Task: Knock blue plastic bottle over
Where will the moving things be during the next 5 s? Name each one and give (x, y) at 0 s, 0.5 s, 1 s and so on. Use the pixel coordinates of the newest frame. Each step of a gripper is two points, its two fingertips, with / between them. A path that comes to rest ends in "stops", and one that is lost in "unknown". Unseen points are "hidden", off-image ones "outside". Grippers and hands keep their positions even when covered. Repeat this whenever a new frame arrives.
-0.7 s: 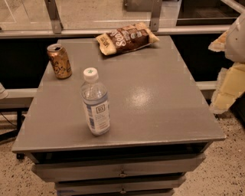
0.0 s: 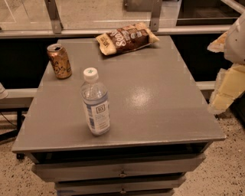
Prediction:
clear plastic bottle with blue label: (96, 103) (96, 103) (96, 103) (96, 103) (96, 103) (96, 103) (96, 103) (103, 94) (114, 75) (127, 60) (137, 69)
robot gripper: (209, 48)/(212, 111) (192, 57)/(191, 114) (170, 70)/(167, 122) (143, 82)/(140, 132) (121, 82)/(117, 134) (102, 83)/(98, 132) (92, 96)/(88, 121) (100, 87)/(96, 112) (112, 71)/(110, 95) (126, 57)/(127, 79) (136, 63)/(140, 85)

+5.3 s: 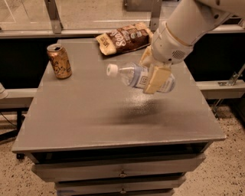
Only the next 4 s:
clear plastic bottle with blue label: (142, 77) (154, 85) (166, 83) (176, 76) (182, 76) (185, 78) stops
robot gripper: (142, 69)/(148, 92) (156, 77)/(158, 98) (166, 76)/(168, 96) (175, 70)/(177, 89) (179, 64)/(180, 90) (179, 59)/(178, 95) (189, 52)/(187, 93) (210, 42)/(203, 88) outside

